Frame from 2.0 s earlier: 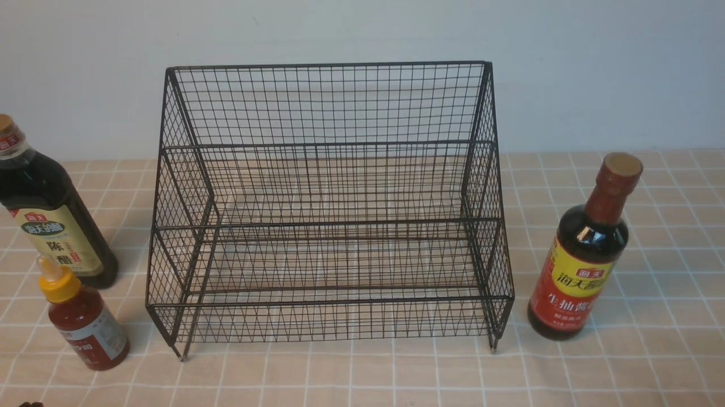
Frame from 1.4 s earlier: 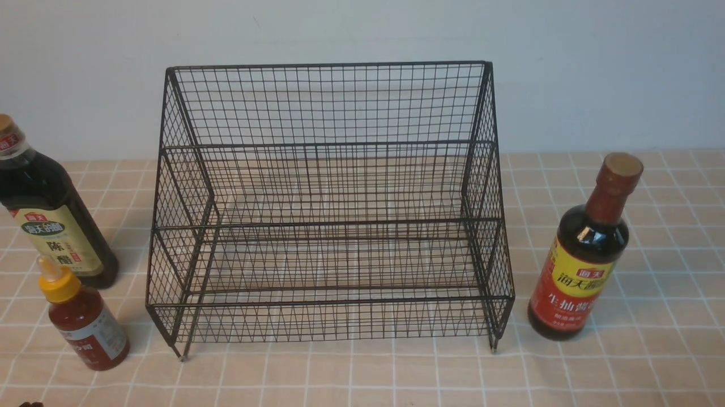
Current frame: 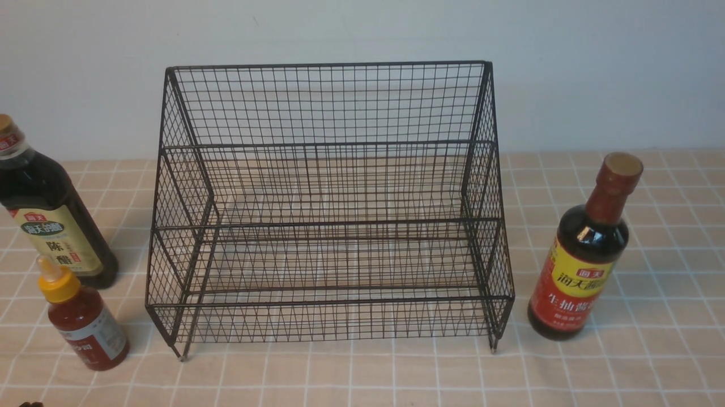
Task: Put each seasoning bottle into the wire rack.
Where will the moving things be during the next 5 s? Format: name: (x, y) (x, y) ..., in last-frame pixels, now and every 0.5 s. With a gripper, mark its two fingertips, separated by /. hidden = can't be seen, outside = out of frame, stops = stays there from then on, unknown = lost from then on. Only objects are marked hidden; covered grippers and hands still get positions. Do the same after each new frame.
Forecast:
soy sauce bottle with red and yellow label: (581, 256) (583, 255) (584, 255) (591, 207) (599, 131) (581, 81) (490, 90) (462, 162) (455, 196) (453, 193) (443, 189)
robot's right gripper: outside (608, 161)/(671, 147) (581, 192)/(627, 182) (597, 185)/(625, 178) (631, 4)/outside outside outside (452, 73)/(477, 65) (445, 114)/(468, 106) (464, 80)/(518, 66) outside

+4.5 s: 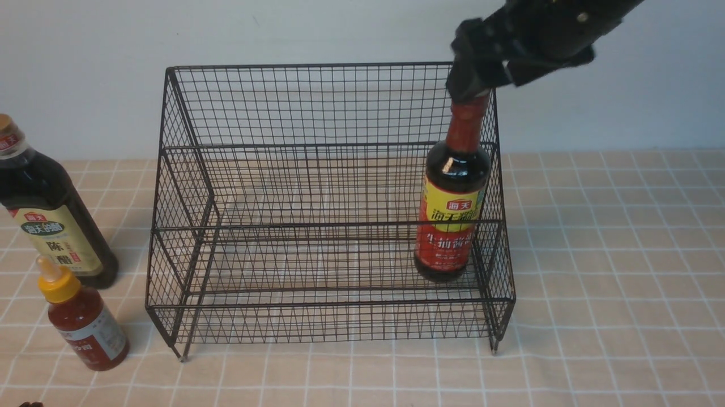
robot's left gripper: outside outside outside outside outside outside outside (19, 406)/(19, 406) outside outside (17, 260)/(17, 260)
robot's right gripper: (464, 80)/(518, 66) outside outside outside outside outside stops

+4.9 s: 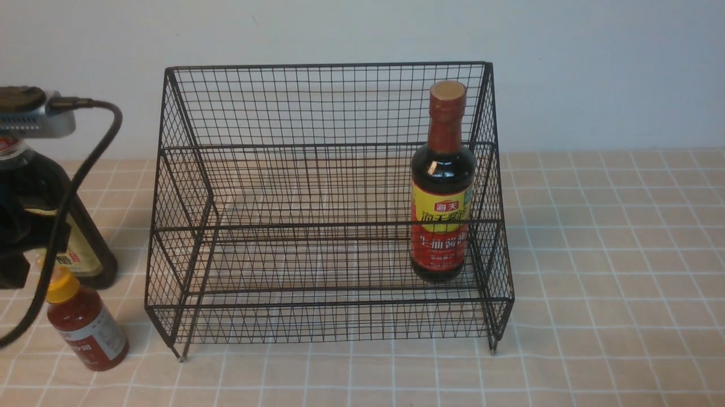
red sauce bottle with yellow cap: (85, 320) (85, 320) (85, 320) (80, 319) (71, 317) (58, 189) (188, 222) (214, 268) (218, 274) stops
robot's left gripper: (12, 276)/(13, 276) (29, 259)/(41, 259) (9, 271)/(80, 269) (30, 290)/(89, 289) (30, 286)/(65, 285) outside/(25, 146) (139, 185)/(174, 184) (185, 235)/(216, 235) (187, 227)/(236, 227) (70, 61)/(73, 61) outside

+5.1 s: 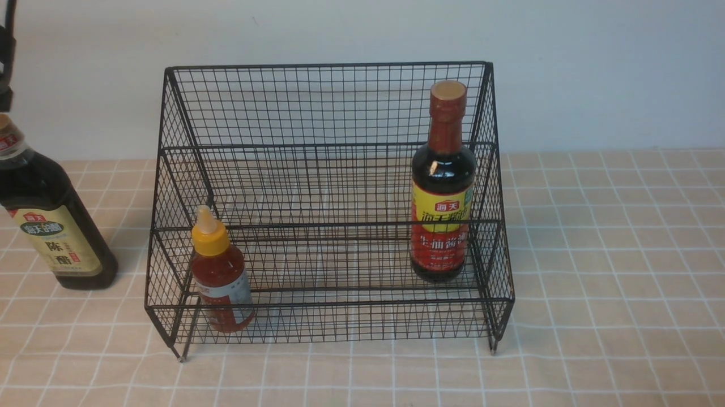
red sauce bottle with yellow cap: (220, 276) (220, 276) (220, 276) (220, 276) (220, 276) (220, 276) (219, 274) (219, 268) (218, 262) stops
dark vinegar bottle with cream label: (48, 211) (48, 211) (48, 209) (40, 173) (41, 83) (106, 75) (163, 107) (192, 137) (221, 167) (244, 180) (255, 181)
robot's left gripper: outside/(5, 95) outside/(32, 143) outside/(30, 149) outside/(24, 96) outside outside (122, 25)/(161, 22) (168, 78)/(202, 75) (192, 98)/(224, 94) (194, 70)/(232, 62) (179, 27)/(205, 23)

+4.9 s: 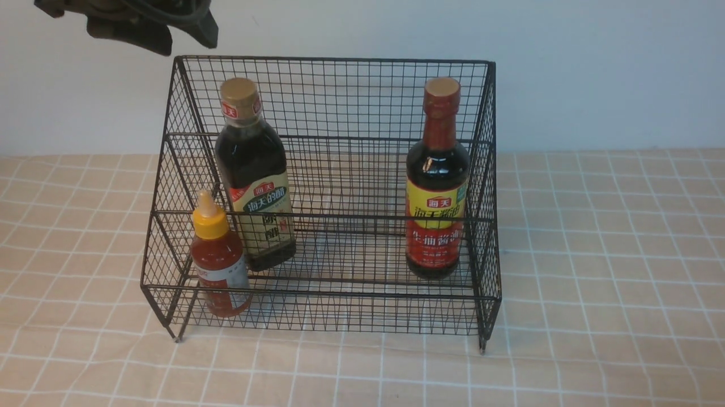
robot's left gripper: (180, 40)/(216, 34) (139, 47)/(139, 47) (231, 189)/(231, 189) (252, 201)/(252, 201) (246, 201)/(246, 201) (236, 190)/(236, 190) (220, 193)/(220, 193) (145, 113)/(145, 113) (7, 187)/(7, 187) outside outside

